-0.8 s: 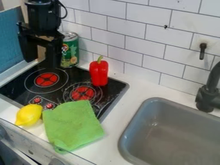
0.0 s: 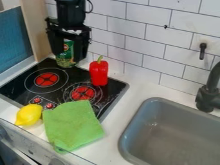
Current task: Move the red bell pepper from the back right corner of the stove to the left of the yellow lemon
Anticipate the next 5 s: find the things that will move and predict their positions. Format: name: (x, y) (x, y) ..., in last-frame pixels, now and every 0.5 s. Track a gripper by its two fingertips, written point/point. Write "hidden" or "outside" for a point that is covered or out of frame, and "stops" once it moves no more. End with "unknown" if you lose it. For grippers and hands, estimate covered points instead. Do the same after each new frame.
red bell pepper: (99, 72) (99, 72) (99, 72) (99, 72) (99, 72) (89, 68) (73, 61) (20, 70) (3, 89) (0, 95) (0, 95)
black robot gripper: (58, 55)/(79, 61) (68, 59)/(88, 65) (79, 63)/(98, 69) (84, 61)/(102, 65) (90, 61)/(102, 64) (83, 57)/(91, 59) (69, 50)/(76, 51) (17, 57)/(23, 59) (2, 76)/(4, 78) (0, 83)/(0, 85) (0, 83)/(0, 85)

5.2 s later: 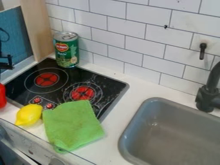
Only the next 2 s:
black robot gripper: (0, 83)/(0, 85) (0, 82)/(0, 85) (0, 84)/(1, 86) (0, 70)/(12, 75) (0, 62)/(19, 68)

